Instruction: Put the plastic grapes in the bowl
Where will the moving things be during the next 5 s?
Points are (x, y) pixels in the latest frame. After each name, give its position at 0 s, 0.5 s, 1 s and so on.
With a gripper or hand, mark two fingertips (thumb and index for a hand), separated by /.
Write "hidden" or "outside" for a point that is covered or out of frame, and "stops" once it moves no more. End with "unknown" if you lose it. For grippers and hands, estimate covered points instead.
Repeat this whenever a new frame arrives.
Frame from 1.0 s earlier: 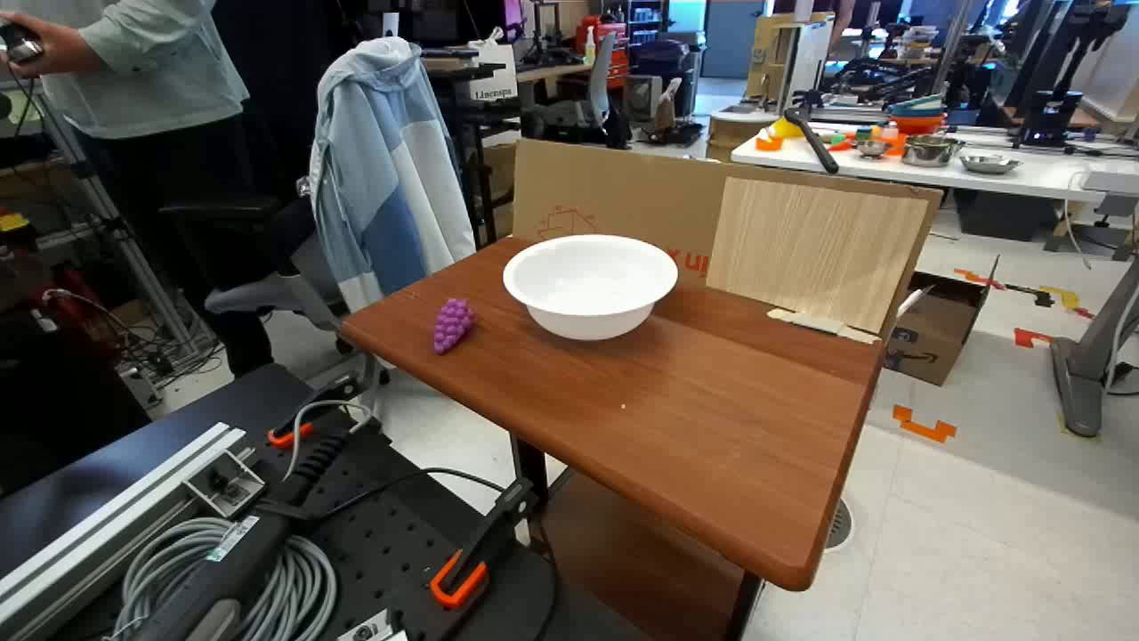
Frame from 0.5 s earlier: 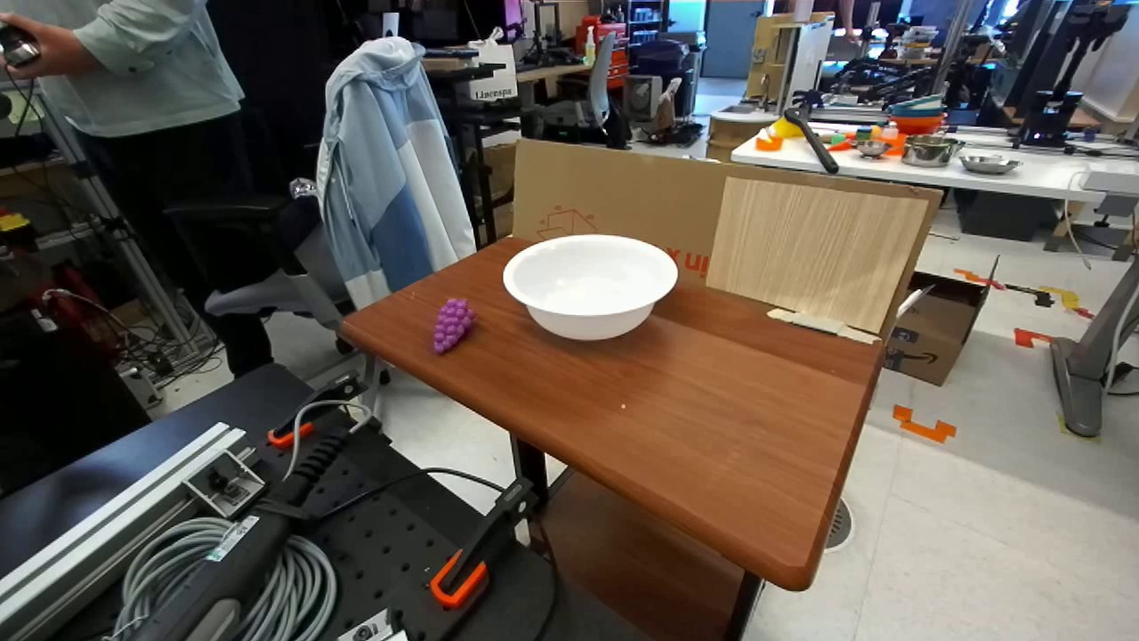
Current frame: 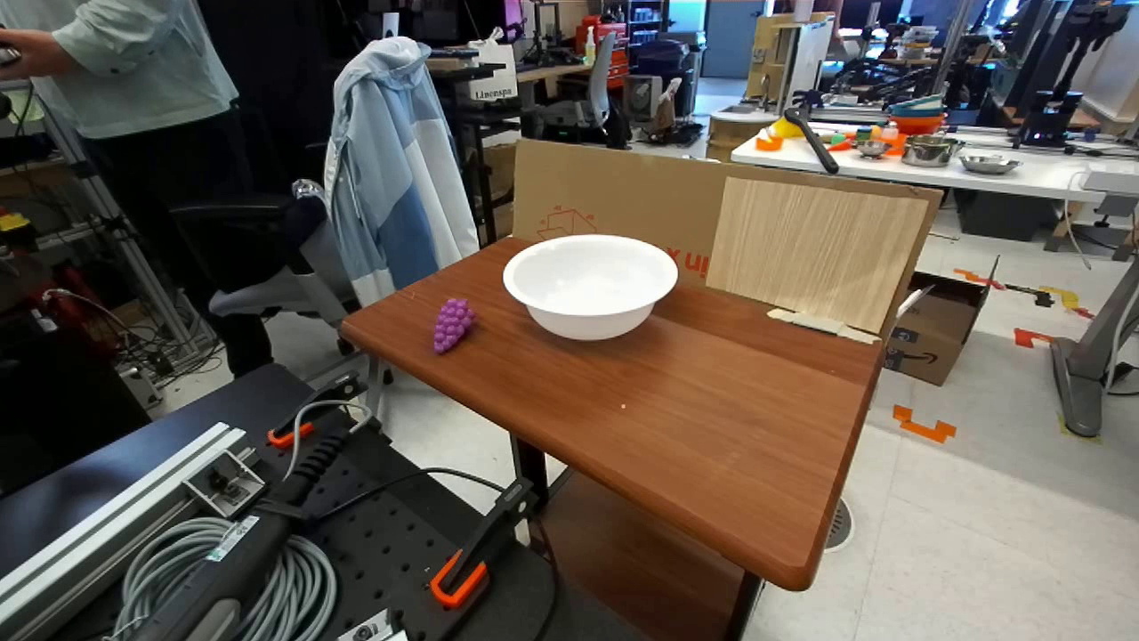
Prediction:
purple plastic grapes: (452, 324) (452, 324) (452, 324) (452, 324) (452, 324) (452, 324) (452, 324) (452, 324) (451, 324) (445, 307) (467, 256)
handheld controller: (4, 53) (2, 60) (7, 56) (26, 50) (48, 44) (60, 43) (64, 43) (67, 43) (69, 44) (65, 42) (59, 40)
human hand on the left: outside outside (21, 21)/(4, 25) (28, 22)/(10, 32) (36, 22)/(26, 43) (46, 23)/(39, 43) stops
human hand on the right: (0, 37)/(0, 75) (0, 41)/(0, 78) (0, 34)/(1, 76) (11, 28)/(18, 67) (33, 25)/(41, 62) (45, 26)/(51, 61) (52, 27)/(56, 61) (58, 29)/(61, 61) stops
gripper: outside outside/(161, 14) (359, 76)/(303, 94) (463, 183)/(408, 178) (488, 261)/(436, 246) (453, 235)/(404, 225) (448, 272)/(406, 259) (479, 317)/(442, 301) (471, 325)/(440, 313) (465, 320)/(448, 312) (464, 254)/(449, 244)

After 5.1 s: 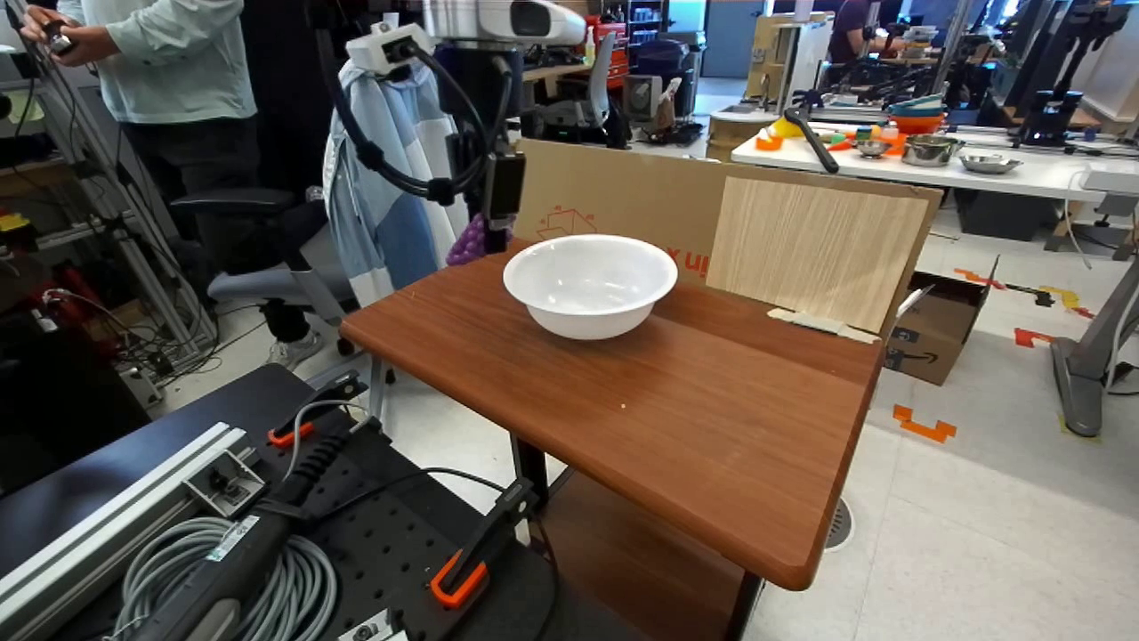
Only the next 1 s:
purple plastic grapes: (475, 240) (529, 241) (582, 242)
gripper: (494, 251)/(481, 239) (594, 262)/(584, 245) (603, 256)/(599, 240)

